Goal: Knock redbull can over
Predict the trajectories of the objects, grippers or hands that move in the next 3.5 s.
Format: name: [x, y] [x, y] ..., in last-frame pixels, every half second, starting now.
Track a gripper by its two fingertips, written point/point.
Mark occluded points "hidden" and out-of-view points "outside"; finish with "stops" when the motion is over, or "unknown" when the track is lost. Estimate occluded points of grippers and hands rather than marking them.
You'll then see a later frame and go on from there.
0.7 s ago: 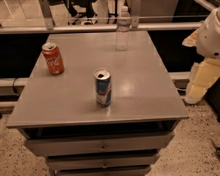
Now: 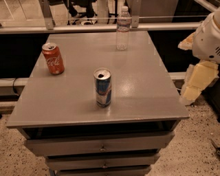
blue and silver Red Bull can: [103, 88] [103, 88] [103, 88] [103, 88] [102, 87] [102, 84] [103, 80] [105, 75]
robot gripper: [183, 102]/[179, 46] [158, 108]/[159, 55] [133, 114]/[140, 64] [112, 109]/[125, 61] [101, 101]/[117, 57] [95, 92]/[114, 52] [98, 82]/[117, 46] [101, 73]/[120, 39]

